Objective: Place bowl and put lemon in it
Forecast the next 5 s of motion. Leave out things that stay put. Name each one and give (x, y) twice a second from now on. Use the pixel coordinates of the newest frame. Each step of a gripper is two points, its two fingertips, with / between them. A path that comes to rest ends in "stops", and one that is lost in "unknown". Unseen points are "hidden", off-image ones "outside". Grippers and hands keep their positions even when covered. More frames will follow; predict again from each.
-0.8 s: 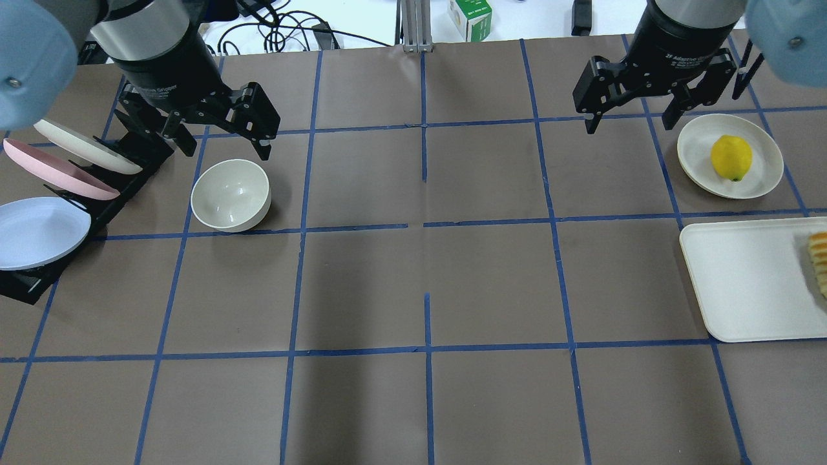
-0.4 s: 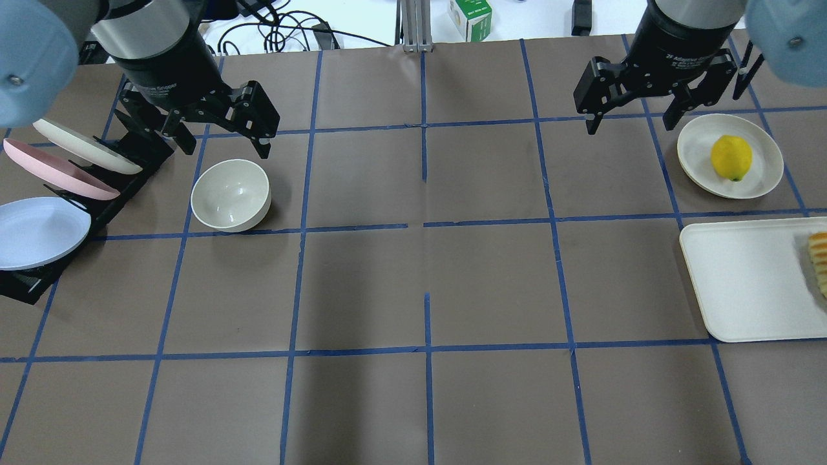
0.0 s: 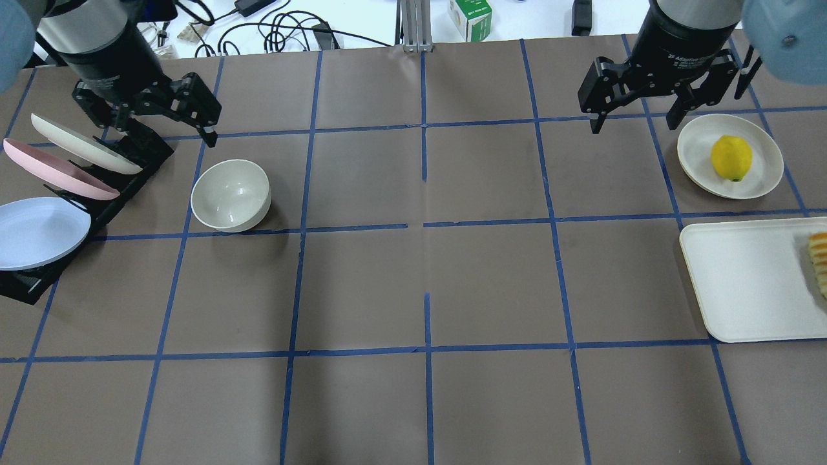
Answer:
white bowl: (231, 195) (231, 195) (231, 195) (231, 195) (231, 195) (257, 193) (302, 188) (348, 184) (382, 187) (405, 197) (421, 204)
yellow lemon: (731, 158) (731, 158) (731, 158) (731, 158) (731, 158) (736, 151) (745, 138) (753, 125) (728, 118) (670, 115) (605, 118)
robot's left gripper: (153, 144)/(215, 142) (133, 159)/(183, 156) (157, 191)/(202, 187) (179, 201)/(220, 197) (190, 208)/(224, 204) (204, 210)/(209, 210) (204, 202)/(204, 202) (285, 191)/(285, 191) (375, 201)/(375, 201) (392, 214)/(392, 214) (367, 203)/(381, 201)
robot's right gripper: (595, 129)/(665, 125) (622, 128)/(688, 128) (708, 119)/(769, 116) (735, 139)/(789, 138) (725, 148)/(775, 149) (716, 157)/(763, 161) (720, 164)/(753, 166) (739, 142)/(774, 144) (723, 118)/(761, 118) (664, 113)/(703, 115) (581, 127)/(621, 129)

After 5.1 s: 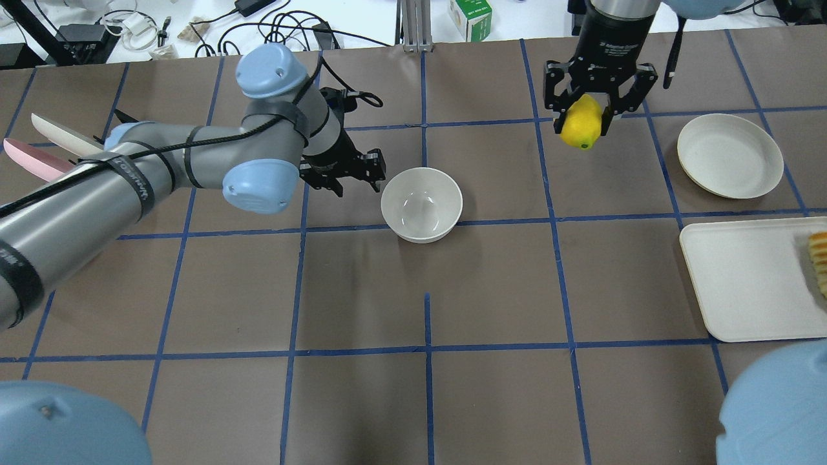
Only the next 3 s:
yellow lemon: (581, 121) (494, 137) (437, 166) (420, 187) (418, 203) (420, 208) (425, 211)
robot's left gripper: (346, 193)/(373, 189) (241, 165)/(290, 164) (197, 157)/(253, 157) (174, 150)/(236, 152) (179, 150)/(243, 149) stops
robot's right gripper: (558, 132)/(598, 133) (473, 143)/(510, 147) (416, 173)/(450, 175) (404, 194)/(436, 197) (405, 209)/(435, 212) (405, 212)/(437, 215) (403, 183)/(451, 189)

